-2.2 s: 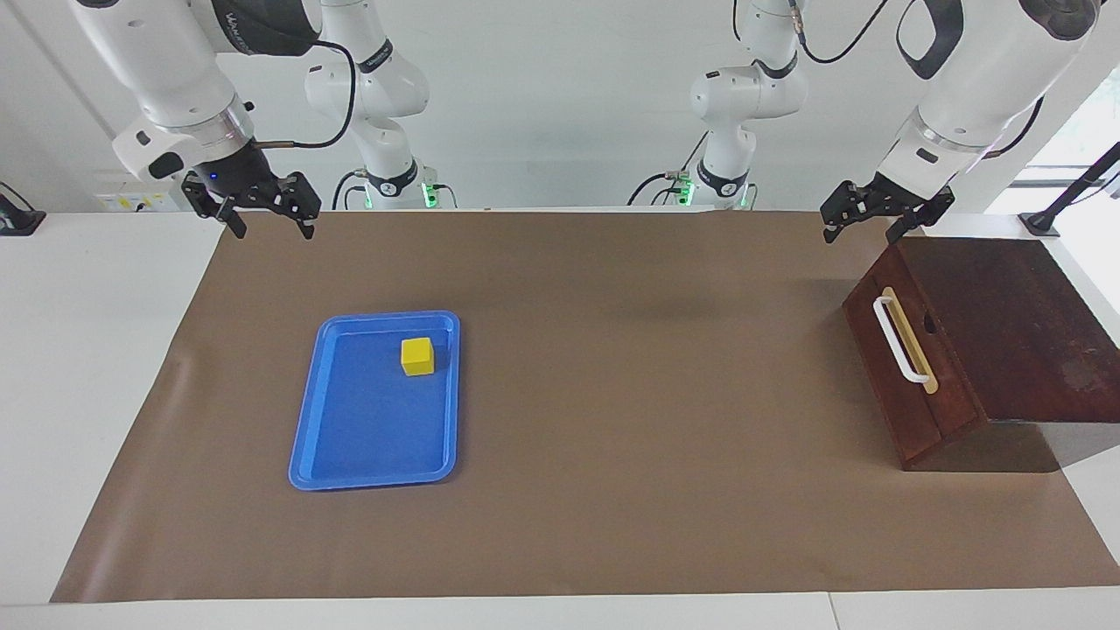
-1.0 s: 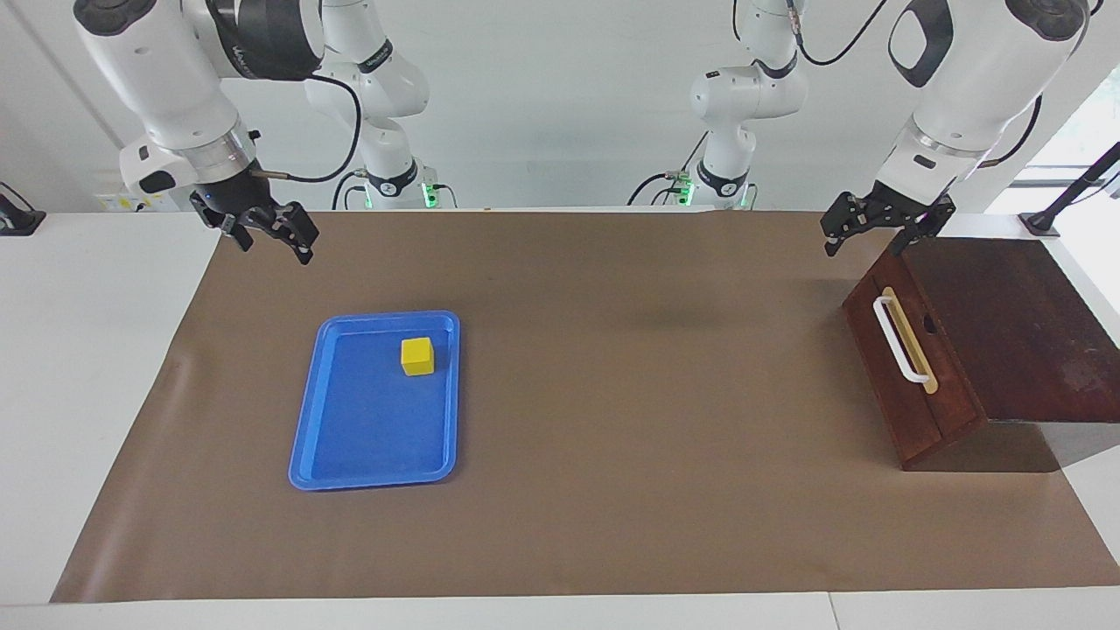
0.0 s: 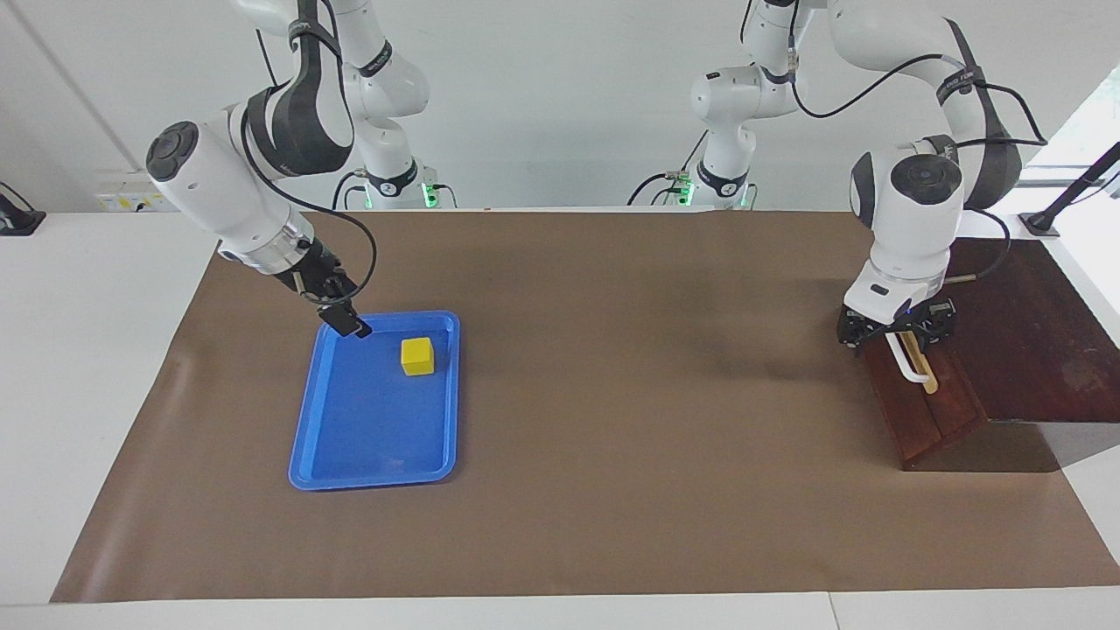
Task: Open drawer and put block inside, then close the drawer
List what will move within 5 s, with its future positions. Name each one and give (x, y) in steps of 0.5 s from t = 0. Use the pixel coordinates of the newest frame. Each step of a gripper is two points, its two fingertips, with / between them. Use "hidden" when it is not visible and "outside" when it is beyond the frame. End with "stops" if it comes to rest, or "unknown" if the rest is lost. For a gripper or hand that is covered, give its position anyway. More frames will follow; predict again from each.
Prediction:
wooden drawer with white handle: (968, 347) (968, 347) (968, 347) (966, 347) (926, 347) (892, 347) stops
robot's left gripper: (861, 354)/(922, 350) (867, 363)/(927, 359) (851, 367)/(910, 364) (850, 370)/(909, 368) (794, 378)/(850, 372) (760, 377)/(814, 370) (761, 374)/(815, 366) (776, 358)/(832, 346) (769, 356)/(809, 329) (767, 358)/(788, 321) (765, 354)/(766, 310)
robot's right gripper: (356, 295)/(368, 333) (388, 303)/(388, 345) (396, 308)/(394, 350) (400, 312)/(397, 354) (404, 322)/(404, 363) (407, 328)/(408, 369) (407, 334)/(408, 374) (408, 336)/(410, 375) (411, 345)/(412, 370) stops

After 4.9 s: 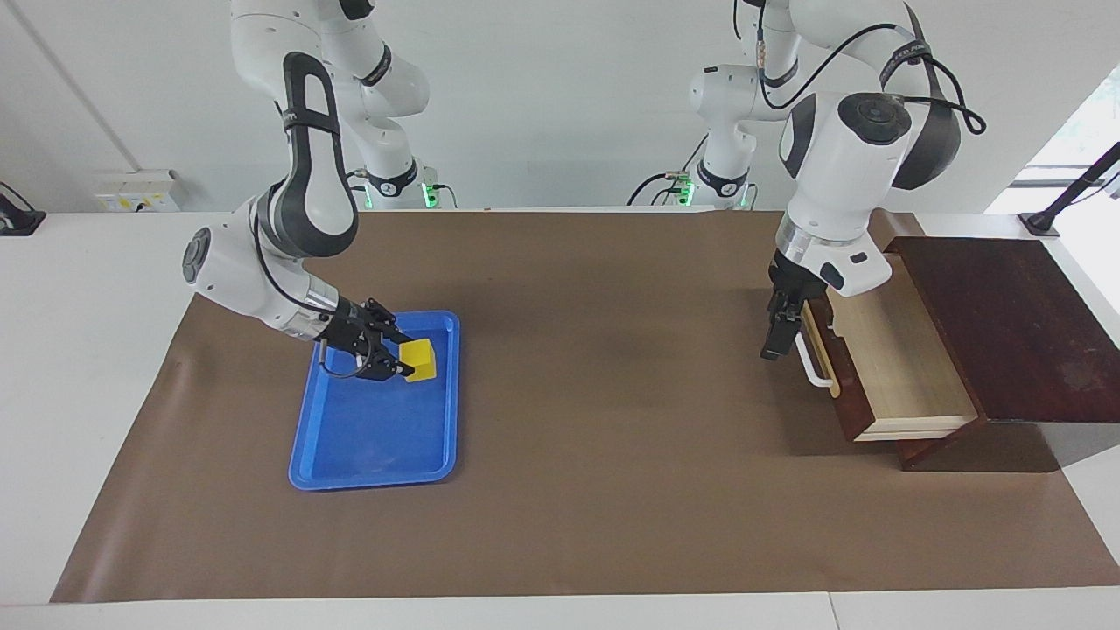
yellow block: (417, 359) (487, 339) (558, 313) (574, 308) (584, 307) (577, 312) (573, 314) (568, 315) stops
robot's left gripper: (770, 355)/(774, 313) (748, 349)/(739, 302) (683, 369)/(668, 320) (641, 359)/(625, 314) (625, 343)/(611, 299) (618, 338)/(606, 295) (601, 342)/(591, 300) (592, 339)/(583, 297) (585, 336)/(580, 309) stops
robot's right gripper: (411, 347)/(412, 371) (478, 326)/(481, 352) (548, 300)/(554, 326) (565, 293)/(571, 318) (575, 291)/(580, 317) (570, 297)/(571, 324) (567, 299)/(568, 325) stops

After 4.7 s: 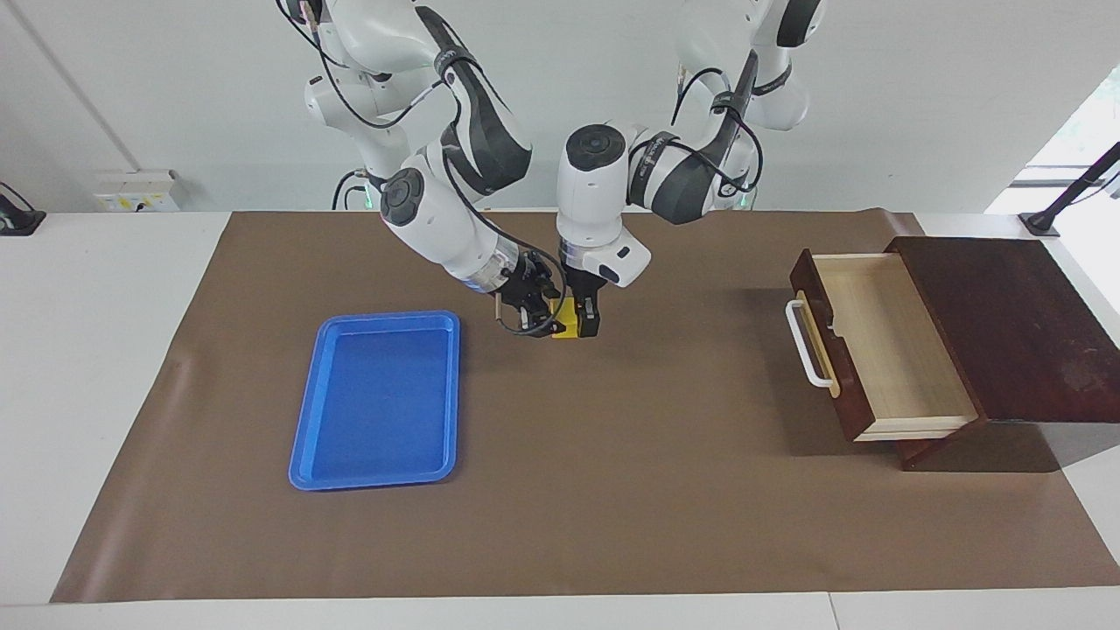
yellow block: (563, 317) (563, 317) (563, 319) (585, 322) (693, 325) (810, 305) (849, 306) (853, 314) stops
robot's left gripper: (584, 336)/(580, 311) (584, 336)/(580, 311) (582, 336)/(578, 312) (602, 341)/(597, 316) (714, 344)/(704, 317) (853, 316)/(839, 288) (878, 324)/(865, 296) (866, 336)/(854, 310) (886, 335)/(874, 308) (881, 332)/(870, 306) (877, 331)/(864, 302)
robot's right gripper: (560, 303)/(561, 329) (559, 303)/(561, 330) (555, 302)/(556, 334) (551, 303)/(551, 337) (542, 306)/(541, 342) (490, 311)/(489, 349) (416, 299)/(424, 335) (322, 268)/(345, 297) (276, 262)/(301, 289) (254, 254)/(283, 280) (263, 252)/(294, 275)

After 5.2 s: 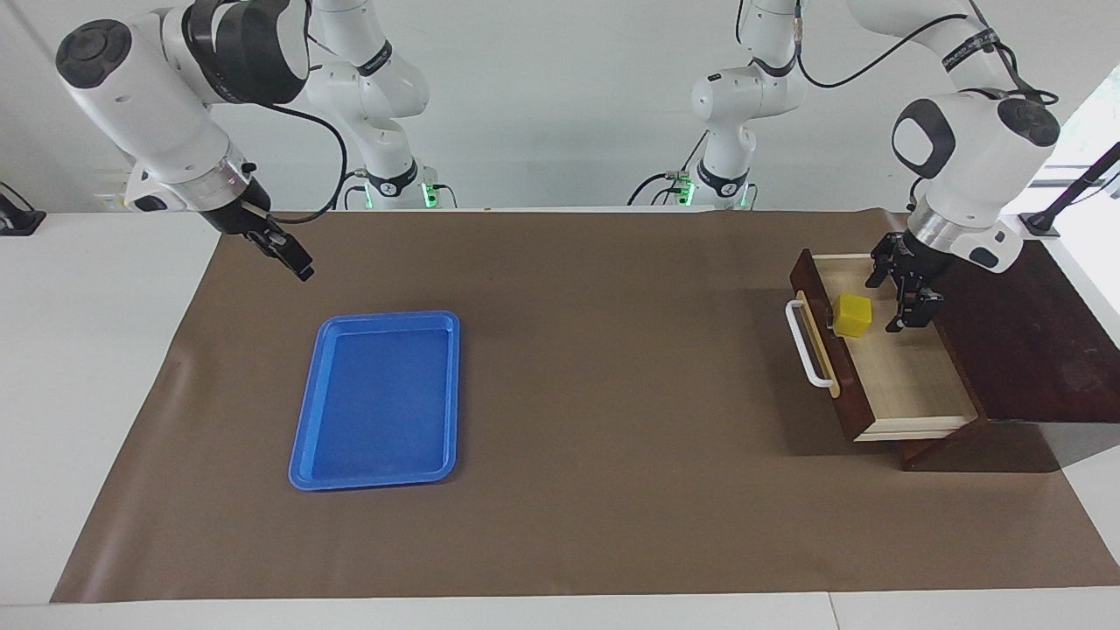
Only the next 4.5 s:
wooden drawer with white handle: (885, 347) (885, 347) (887, 345) (919, 345) (950, 346) (968, 347) stops
robot's left gripper: (893, 329)/(873, 289) (808, 333)/(798, 290) (826, 348)/(814, 306) (875, 348)/(860, 306) (923, 342)/(904, 301) (908, 307)/(908, 267) (849, 247)/(892, 226) (832, 254)/(883, 243) stops
robot's right gripper: (272, 252)/(306, 275) (274, 252)/(308, 275) (286, 252)/(321, 274) (295, 251)/(335, 272) (302, 242)/(353, 254) (296, 243)/(351, 250) (292, 243)/(348, 249) stops

